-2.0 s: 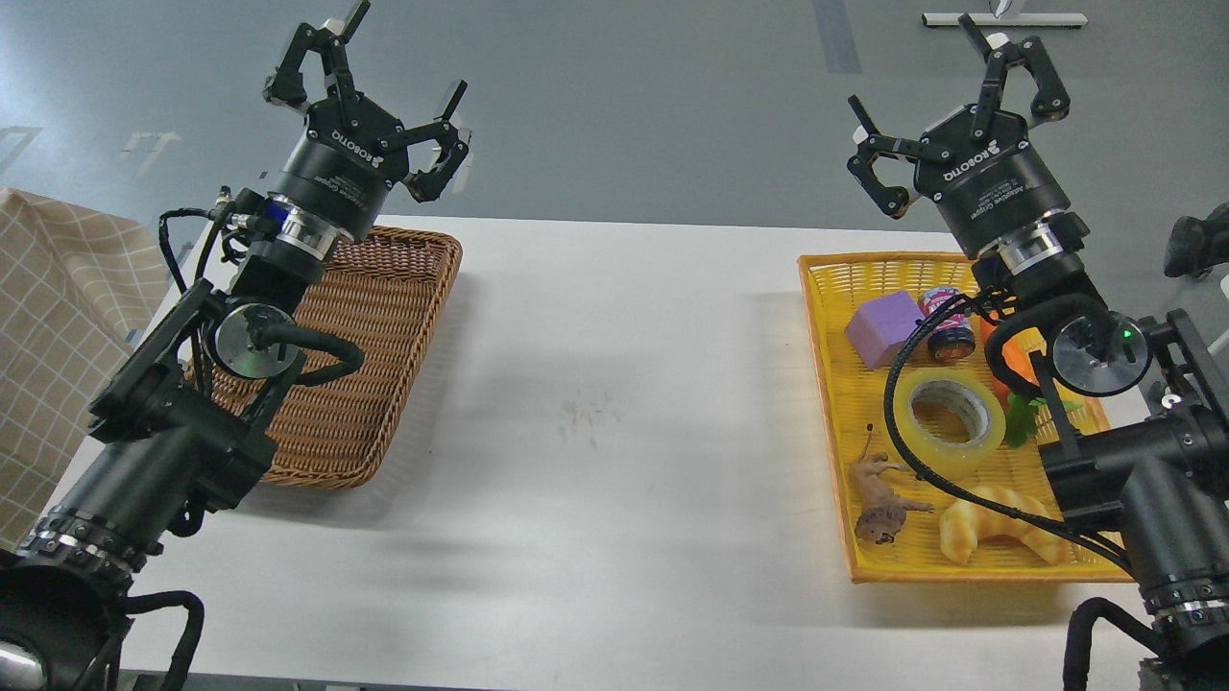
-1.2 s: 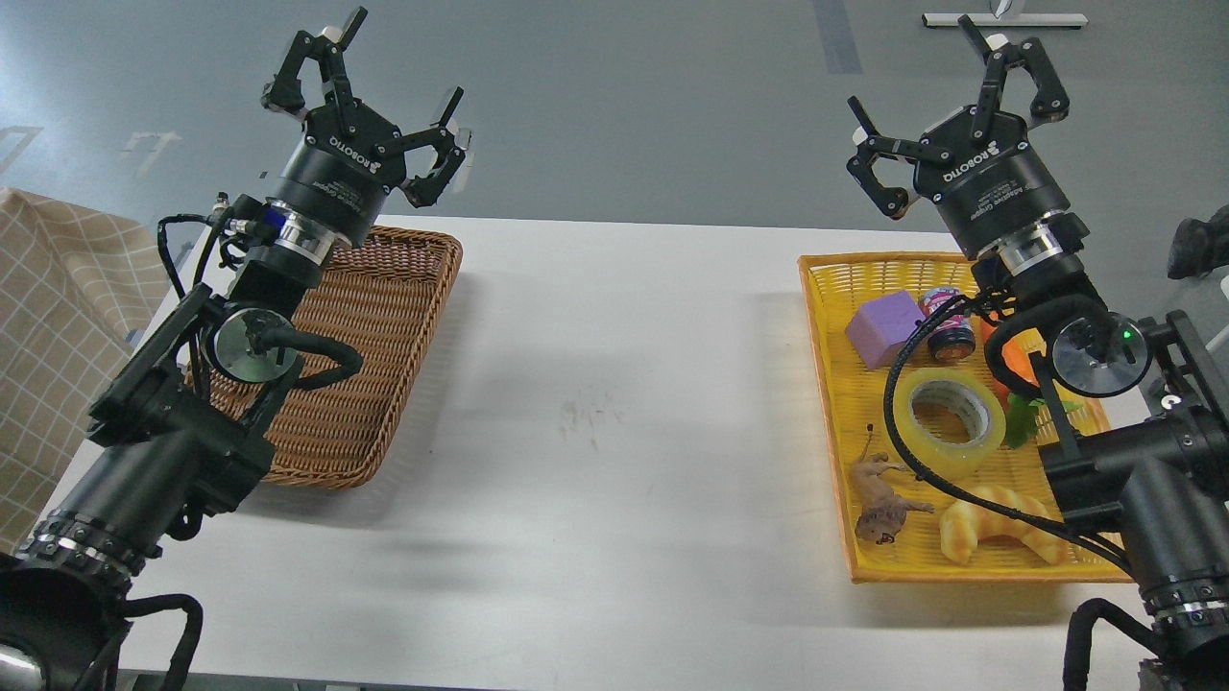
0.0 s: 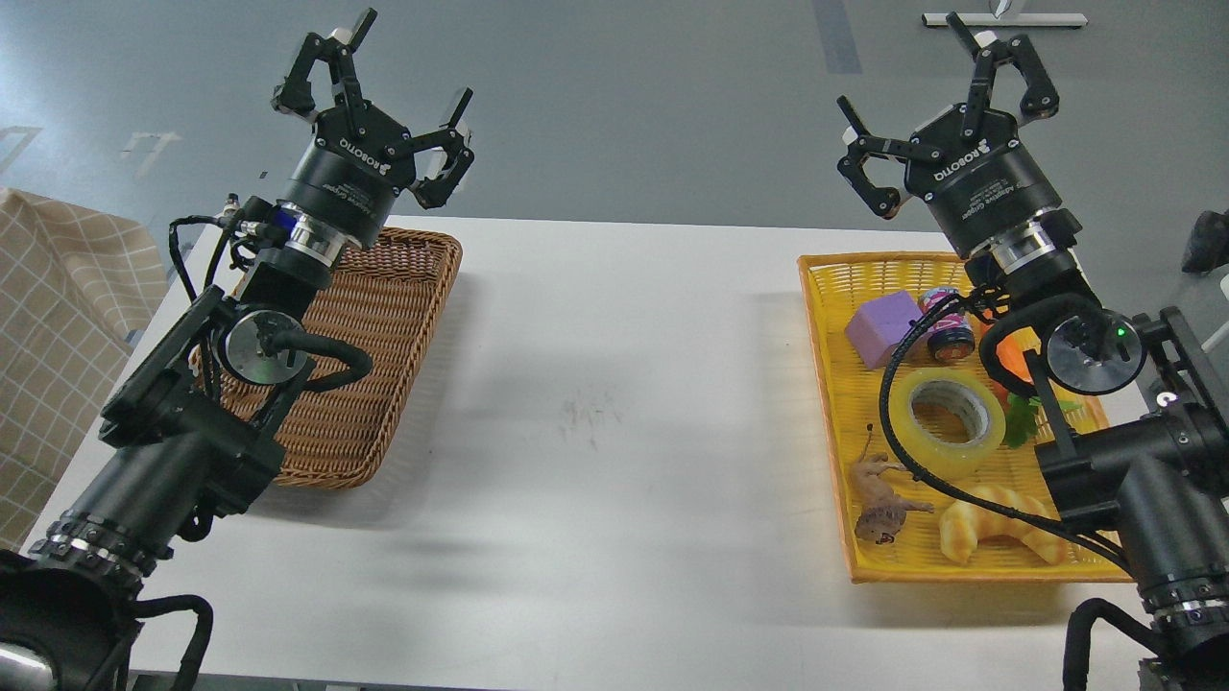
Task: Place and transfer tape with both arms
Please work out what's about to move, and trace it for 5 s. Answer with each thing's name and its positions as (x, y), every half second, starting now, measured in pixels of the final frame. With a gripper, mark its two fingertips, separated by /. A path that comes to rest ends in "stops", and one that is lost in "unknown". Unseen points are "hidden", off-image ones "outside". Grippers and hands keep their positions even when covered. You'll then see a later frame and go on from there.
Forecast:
yellow tape roll: (945, 422) (945, 422) (945, 422) (945, 422) (945, 422) (945, 422) (945, 422) (945, 422) (943, 422) (942, 422) (923, 397)
robot's right gripper: (954, 17)/(852, 91) (956, 17)/(855, 92) (956, 29)/(867, 115) (925, 101)/(904, 186) (936, 202)/(977, 252) (1007, 252)/(1065, 293) (1017, 296)/(1097, 308) (956, 362)/(1023, 356) (946, 394)/(1012, 389) (958, 411)/(984, 410) (956, 392)/(956, 392)

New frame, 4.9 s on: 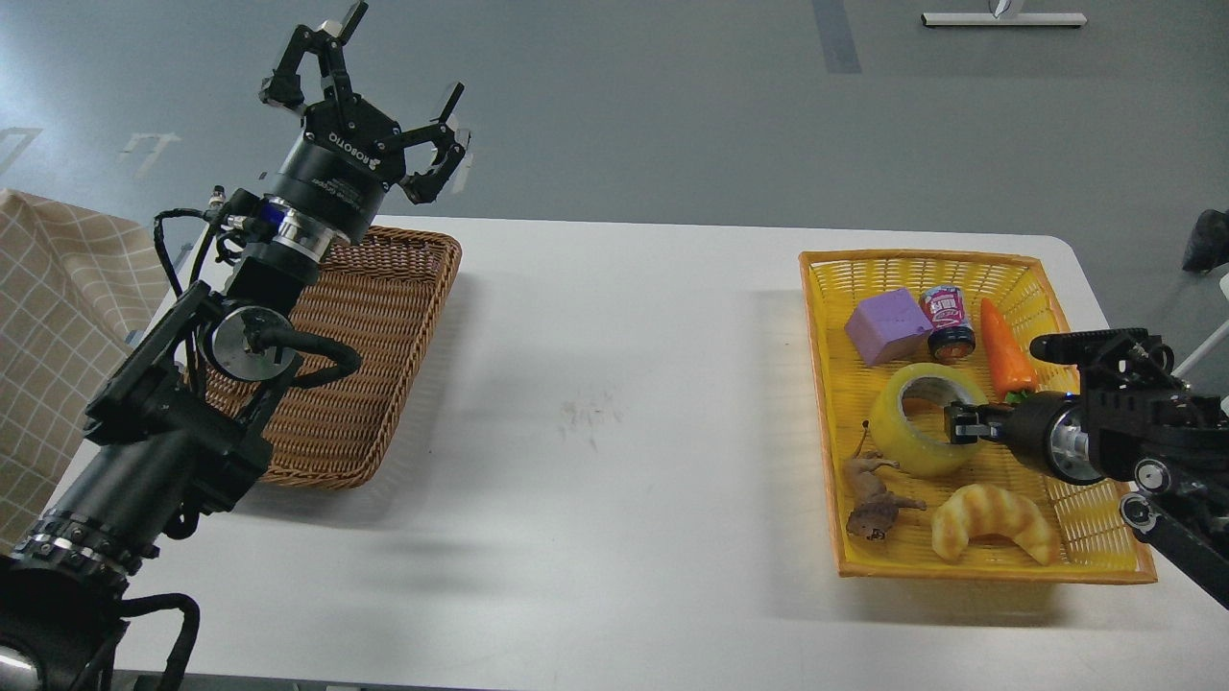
yellow tape roll: (928, 418) (903, 305) (759, 296) (663, 333) (627, 372) (624, 396) (634, 412) stops
robot's left gripper: (359, 8)/(448, 81) (352, 6)/(442, 79) (352, 6)/(442, 79) (355, 4)/(445, 78) (356, 4)/(446, 78) (358, 5)/(448, 79) (356, 3)/(446, 77) (354, 3)/(445, 77) (362, 1)/(449, 78) (389, 6)/(464, 88) (400, 23)/(458, 108)
robot's right gripper: (959, 409)/(959, 409) (939, 297)/(939, 297) (794, 263)/(794, 263) (684, 325)/(684, 325) (651, 362)/(651, 362) (639, 385)/(652, 380) (638, 399)/(677, 384) (633, 346)/(701, 326) (675, 150)/(737, 179) outside/(842, 53) outside/(845, 26)

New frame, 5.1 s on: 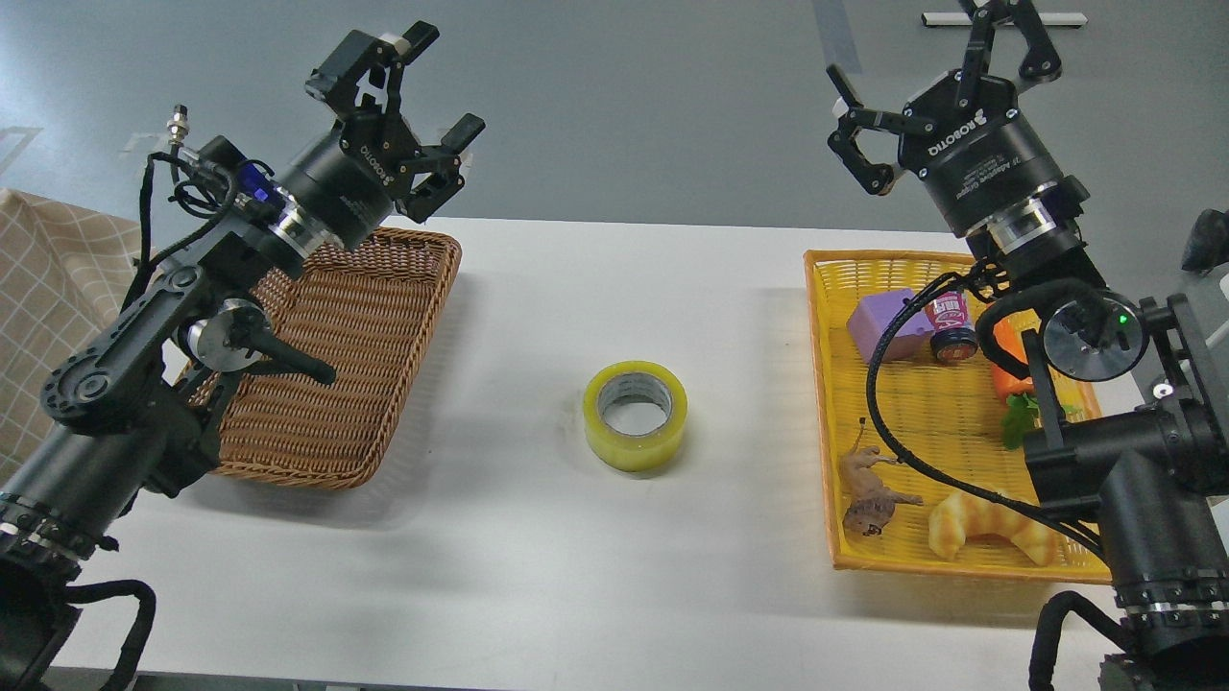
yellow tape roll: (636, 415) (636, 415) (636, 415) (636, 415) (636, 415) (636, 415) (636, 415) (636, 415) (636, 415) (638, 412) (635, 375)
robot's left gripper: (419, 26)/(468, 111) (532, 88)/(520, 145) (579, 245)/(527, 242) (562, 294)/(498, 259) (610, 299)/(544, 262) (624, 352)/(560, 315) (664, 381)/(601, 343) (646, 386)/(583, 352) (655, 412)/(603, 380) (628, 391)/(628, 391) (619, 367)/(619, 367)
robot's right gripper: outside/(843, 48) (962, 38)/(866, 120) (1015, 40)/(913, 119) (1027, 46)/(924, 124) (1019, 98)/(923, 170) (1012, 124)/(919, 193) (1012, 125)/(918, 194) (1009, 129)/(916, 197) (1011, 128)/(917, 196) (1007, 129)/(913, 197) (994, 130)/(901, 197)

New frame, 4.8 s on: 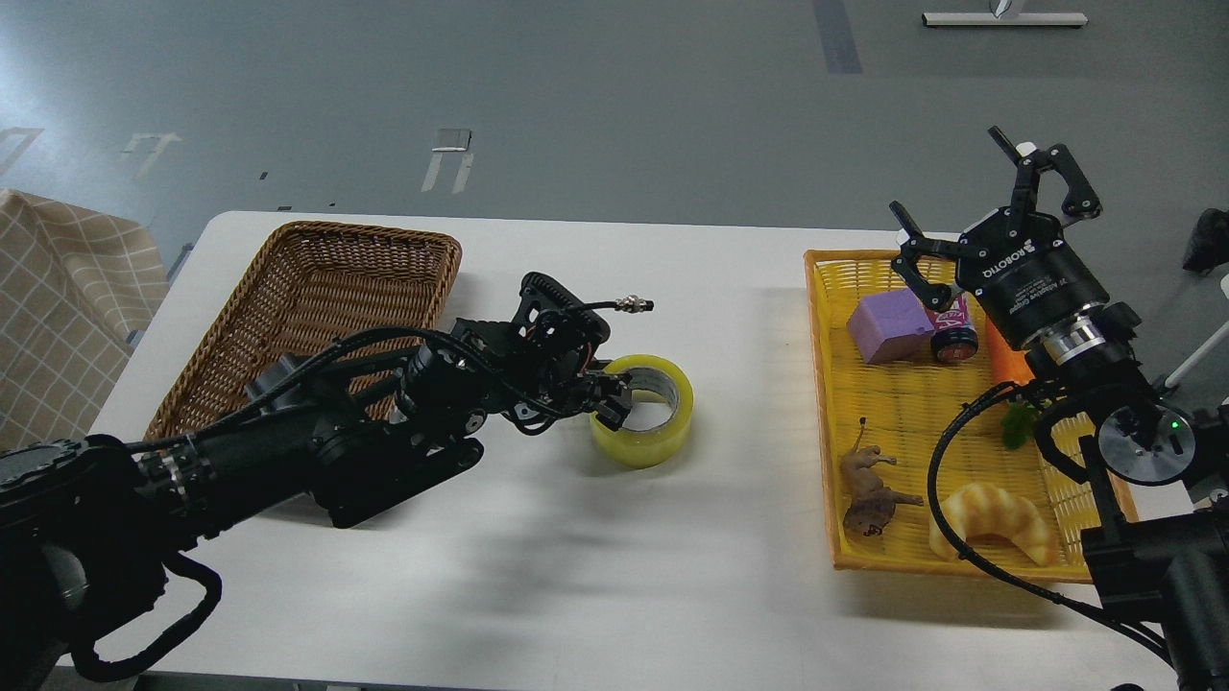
yellow tape roll: (641, 409) (624, 321) (503, 257) (387, 249) (331, 313) (307, 351) (315, 363) stops
robot's left gripper: (620, 377)/(620, 377) (607, 295)/(607, 295) (490, 205)/(490, 205) (354, 219)/(354, 219) (285, 304)/(285, 304) (275, 333)/(275, 333) (304, 344)/(255, 336) (311, 297)/(256, 294) (346, 20)/(303, 58) outside outside/(422, 85)
robot's right gripper: (996, 130)/(903, 197) (989, 127)/(895, 193) (977, 126)/(883, 191) (970, 124)/(877, 189) (964, 121)/(871, 186) (965, 121)/(871, 186) (966, 122)/(872, 187) (966, 121)/(872, 186) (974, 111)/(878, 176) (989, 79)/(888, 148) (1010, 27)/(902, 103)

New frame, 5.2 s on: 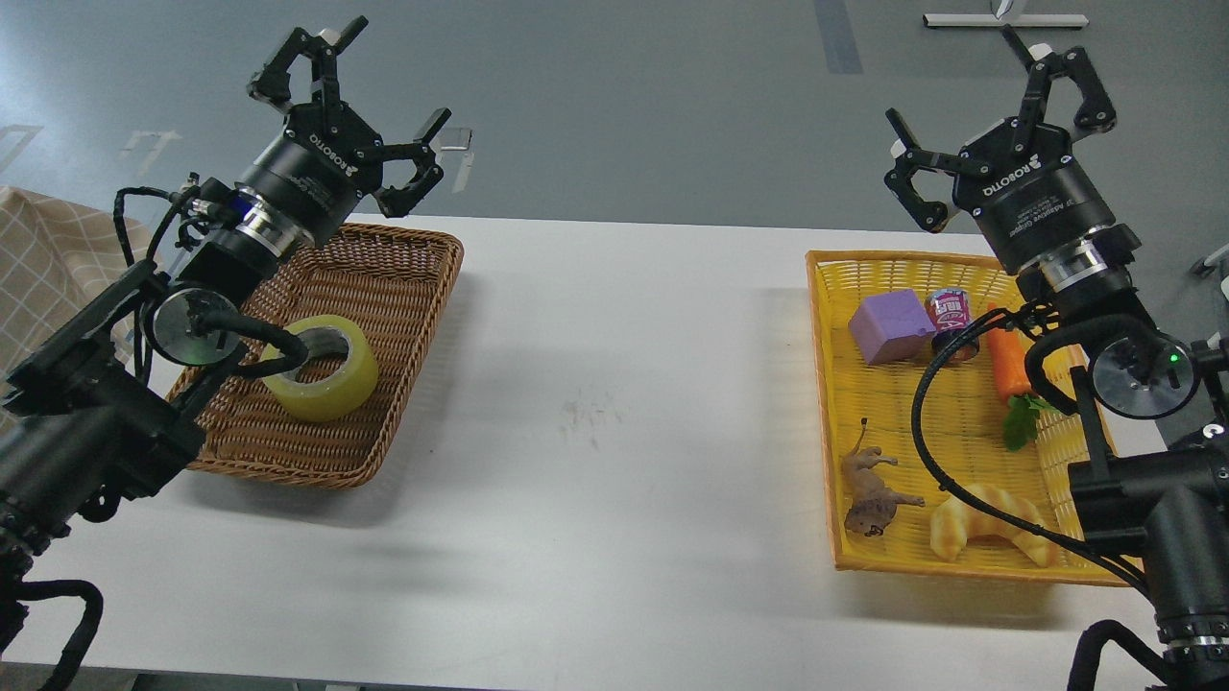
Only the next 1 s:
robot's left gripper: (361, 24)/(438, 106) (403, 23)/(483, 108) (438, 45)/(517, 126)
robot's right gripper: (1008, 28)/(901, 104) (977, 22)/(872, 96) (945, 40)/(848, 112)

